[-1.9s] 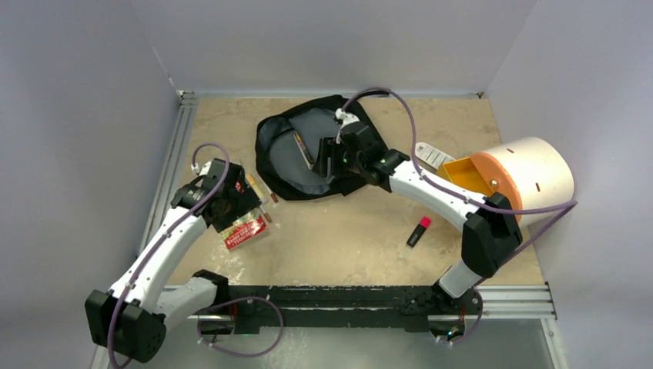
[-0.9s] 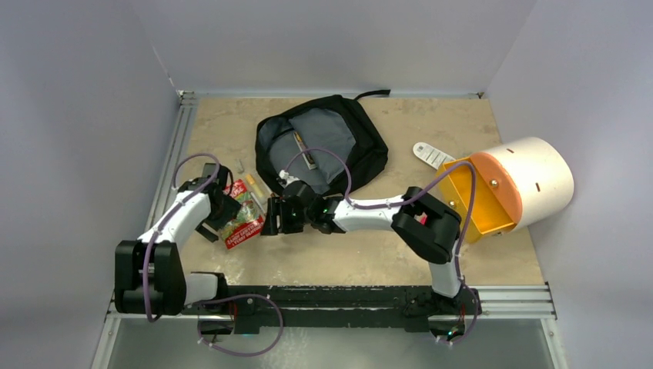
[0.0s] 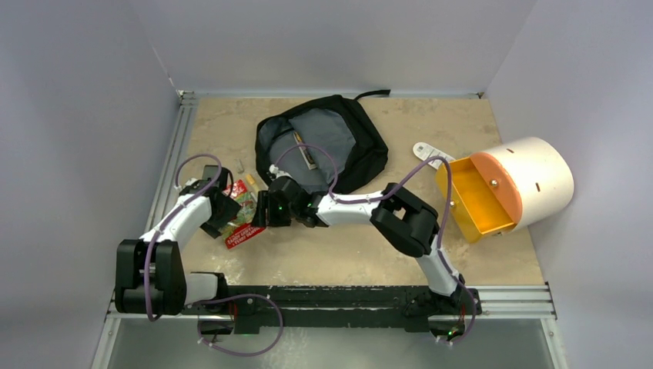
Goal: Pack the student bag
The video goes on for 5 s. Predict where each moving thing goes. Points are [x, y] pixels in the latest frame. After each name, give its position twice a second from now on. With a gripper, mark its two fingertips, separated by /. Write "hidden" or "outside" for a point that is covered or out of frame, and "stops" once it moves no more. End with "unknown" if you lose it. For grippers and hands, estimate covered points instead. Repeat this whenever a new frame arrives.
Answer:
red paperback book: [236, 215] [236, 215] [236, 215] [234, 215] [235, 215] [241, 217] [276, 216] [283, 219] [285, 220] [287, 220] [291, 220]
robot's left gripper: [220, 232]/[233, 216] [220, 231]/[234, 216] [220, 232]/[235, 215] [219, 226]/[237, 204] [211, 216]/[229, 193] [212, 221]/[230, 198] [226, 224]/[243, 202] [242, 234]/[257, 213] [244, 225]/[259, 207] [254, 220]/[264, 211] [258, 219]/[263, 215]
robot's right gripper: [253, 224]/[266, 223] [255, 222]/[264, 221] [261, 220]/[261, 220] [258, 219]/[258, 219] [250, 210]/[250, 210] [251, 202]/[251, 202] [282, 190]/[282, 190] [315, 204]/[315, 204] [313, 209]/[329, 211] [309, 206]/[327, 208] [310, 203]/[323, 204]

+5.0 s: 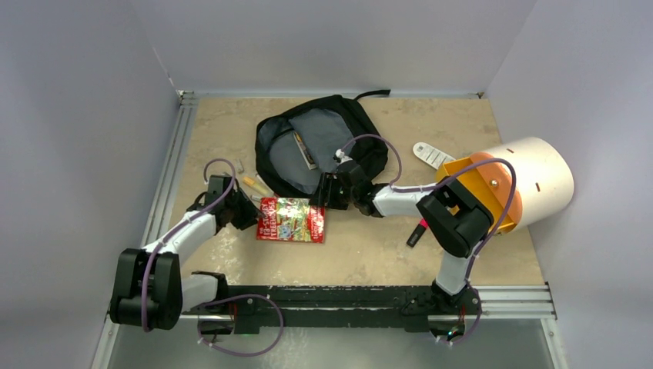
robot's left gripper: [258, 219]/[263, 215] [260, 219]/[264, 215] [262, 220]/[267, 216] [263, 219]/[268, 215] [264, 219]/[269, 215] [265, 219]/[270, 215] [265, 218]/[270, 215] [258, 219]/[273, 208] [271, 244]/[284, 225] [282, 246]/[291, 225] [289, 230]/[291, 223]
robot's right gripper: [310, 203]/[323, 204] [313, 205]/[328, 208] [314, 205]/[328, 211] [315, 206]/[327, 212] [317, 213]/[329, 220] [317, 216]/[326, 225] [322, 215]/[327, 218] [326, 211]/[327, 211] [325, 210]/[326, 211] [323, 210]/[325, 211] [327, 217]/[329, 218]

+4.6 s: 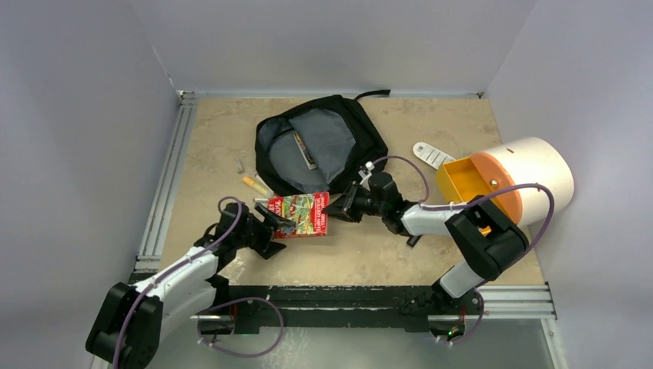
red paperback book: [297, 215] [301, 217] [299, 211] [302, 189] [312, 190] [320, 196] [321, 201] [323, 195] [333, 169] [349, 130] [346, 120]
robot's left gripper: [285, 244]/[293, 223] [290, 225]/[291, 221] [287, 218]/[289, 214] [290, 194]/[292, 192] [299, 195]/[301, 197] [306, 199]/[306, 202] [308, 202]/[307, 206] [309, 193]/[309, 198] [293, 167]/[301, 187] [290, 137]/[295, 152] [294, 127]/[298, 137]
robot's right gripper: [324, 210]/[325, 211] [329, 221]/[330, 222] [336, 212]/[347, 217] [342, 194]/[358, 197] [342, 183]/[357, 167] [330, 205]/[337, 176] [326, 207]/[325, 185] [323, 198]/[323, 195] [348, 171]/[348, 168] [349, 128]/[349, 127] [349, 115]/[348, 114]

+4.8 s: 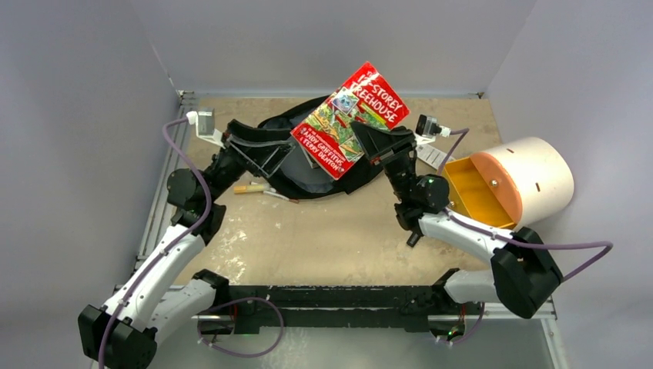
red paperback book: [350, 120] [338, 118] [336, 116] [338, 118] [329, 133] [287, 167] [263, 180] [256, 186] [260, 183] [272, 174] [283, 166]
robot's left gripper: [291, 129]/[295, 140] [308, 128]/[312, 136] [320, 126]/[322, 132] [325, 131]/[325, 132] [317, 145]/[319, 146] [279, 177]/[283, 176] [255, 188]/[259, 186] [251, 193]/[255, 191] [252, 193]/[257, 192] [255, 193]/[259, 191] [270, 181]/[274, 179]
robot's right gripper: [353, 119]/[352, 118] [338, 115]/[337, 114] [337, 115]/[336, 114] [339, 117]/[337, 115] [356, 142]/[364, 137] [343, 162]/[365, 160] [314, 155]/[335, 146] [315, 171]/[333, 156] [331, 169]/[345, 154] [331, 159]/[338, 152] [341, 142]/[341, 142]

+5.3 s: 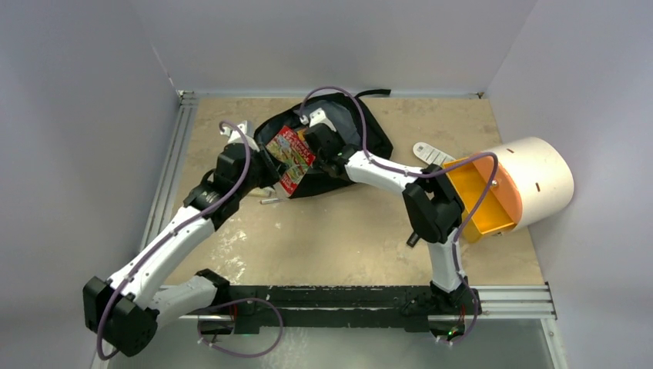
red paperback book: [291, 160] [288, 147] [302, 144] [311, 142] [317, 142] [319, 144] [319, 146] [319, 148] [321, 149] [330, 153] [335, 157]
black backpack with grey lining: [322, 146] [322, 146] [321, 146] [320, 146] [320, 147] [320, 147] [320, 147] [320, 148] [321, 150] [328, 155] [333, 160]
dark book with orange edge: [309, 147] [309, 147] hidden [311, 151] [311, 152] [311, 152] [311, 152] [311, 152] [312, 152] [319, 158] [324, 165]
robot's left gripper: [282, 166]/[285, 164] [284, 152]/[287, 150] [298, 147]/[301, 145] [313, 139]/[315, 137] [321, 132]/[322, 130] [315, 143]/[326, 133] [295, 136]/[312, 128] [260, 154]/[281, 146] [241, 176]/[263, 168] [247, 175]/[269, 168] [253, 178]/[273, 171]
robot's right gripper: [342, 146]/[342, 146] [341, 145]/[342, 145] [339, 140]/[340, 140] [339, 140]/[340, 140] [338, 141]/[339, 141] [338, 141]/[338, 140] [338, 141]/[339, 141] [339, 144]/[340, 143] [347, 148]/[348, 148] [368, 145]/[369, 145] [348, 159]/[358, 154]

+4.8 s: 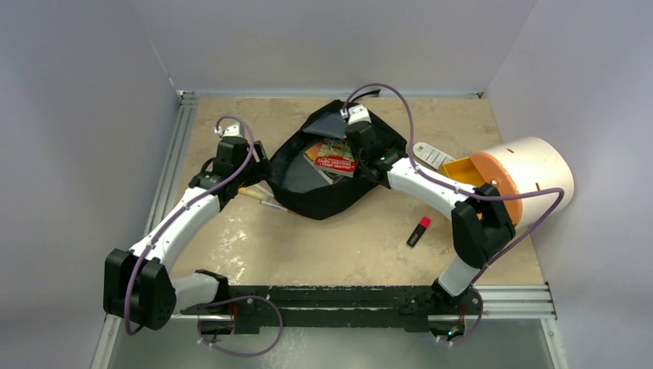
robot's left gripper: [251, 175]/[272, 168] [256, 181]/[276, 174] [259, 183]/[279, 177] [261, 185]/[280, 179] [260, 187]/[279, 181] [260, 187]/[279, 181] [260, 187]/[279, 181] [264, 189]/[282, 182] [268, 188]/[280, 182] [267, 193]/[279, 188] [268, 185]/[282, 179]
robot's right gripper: [364, 149]/[366, 148] [337, 153]/[353, 146] [350, 131]/[367, 127] [346, 130]/[361, 125] [348, 131]/[352, 129] [347, 130]/[347, 130] [335, 138]/[335, 138] [320, 162]/[320, 162] [304, 180]/[307, 177] [304, 185]/[308, 180] [322, 166]/[328, 164]

